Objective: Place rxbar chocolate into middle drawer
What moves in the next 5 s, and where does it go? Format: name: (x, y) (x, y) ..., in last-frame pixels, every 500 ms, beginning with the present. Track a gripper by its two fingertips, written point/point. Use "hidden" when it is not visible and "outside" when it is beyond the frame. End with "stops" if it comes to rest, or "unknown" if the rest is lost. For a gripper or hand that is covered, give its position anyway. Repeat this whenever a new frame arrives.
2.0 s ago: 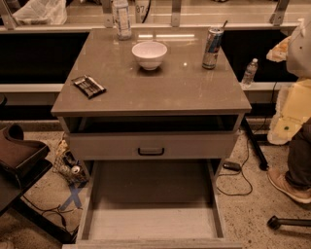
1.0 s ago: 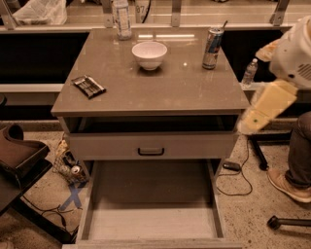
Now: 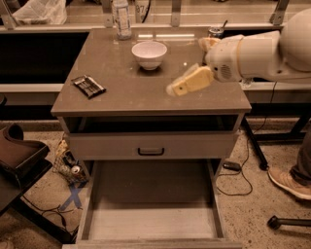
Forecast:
robot gripper: (170, 91)/(201, 42) (163, 80)/(198, 33) (156, 70)/(196, 24) (134, 70)/(176, 28) (114, 71)/(152, 35) (102, 79)/(141, 44) (90, 88)/(129, 53) (80, 90)/(122, 59) (74, 91)/(118, 60) (71, 93)/(113, 64) (69, 96)/(108, 68)

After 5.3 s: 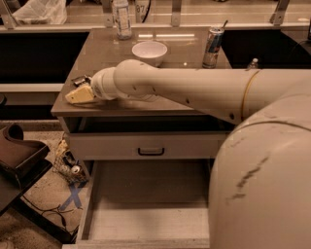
black rxbar chocolate bar: (89, 87) (85, 89) (79, 92) (79, 93) (79, 93) (79, 93) (79, 93) (82, 87) (88, 57) (94, 37) (108, 51)
robot gripper: (67, 98)/(105, 71) (68, 96)/(89, 77) (68, 93)/(75, 83) (67, 92)/(73, 85) (67, 92)/(73, 85) (67, 92)/(73, 85) (67, 92)/(73, 85) (70, 87)/(76, 78) (73, 57)/(79, 46) (79, 36)/(86, 25) (95, 51)/(103, 39)

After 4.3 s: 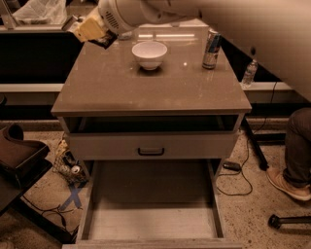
black rxbar chocolate bar: (90, 32) (104, 46) (117, 60) (123, 83) (132, 112) (141, 133) (141, 148) (143, 172) (143, 189) (142, 198) (140, 199)
robot gripper: (73, 32)/(80, 20) (90, 46)/(97, 34) (106, 60)/(115, 48) (112, 83)/(122, 71) (122, 112)/(133, 99) (132, 133)/(143, 120) (132, 150)/(143, 136) (132, 177)/(142, 161) (134, 195)/(141, 178) (134, 204)/(139, 188) (133, 205)/(138, 190)

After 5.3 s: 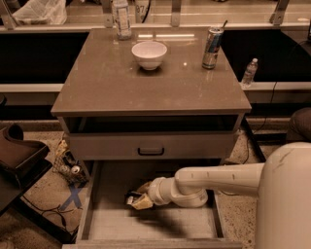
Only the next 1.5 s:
robot gripper: (133, 205)/(137, 191) (133, 204)/(137, 190) (133, 202)/(138, 188) (131, 209)/(143, 179)

